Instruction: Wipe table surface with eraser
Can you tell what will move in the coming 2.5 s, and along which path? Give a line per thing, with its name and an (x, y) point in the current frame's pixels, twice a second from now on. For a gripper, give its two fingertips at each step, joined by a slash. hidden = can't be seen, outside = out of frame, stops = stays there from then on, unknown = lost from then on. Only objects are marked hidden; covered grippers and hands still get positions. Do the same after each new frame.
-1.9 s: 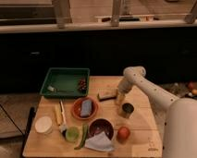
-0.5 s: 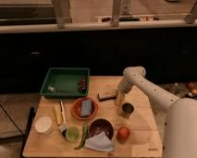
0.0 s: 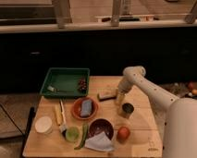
robot's right gripper: (117, 104)/(117, 89) (117, 104)/(117, 89) (115, 105)/(115, 89) (110, 105)/(108, 89) (108, 104)/(105, 88) (107, 103)/(104, 91)

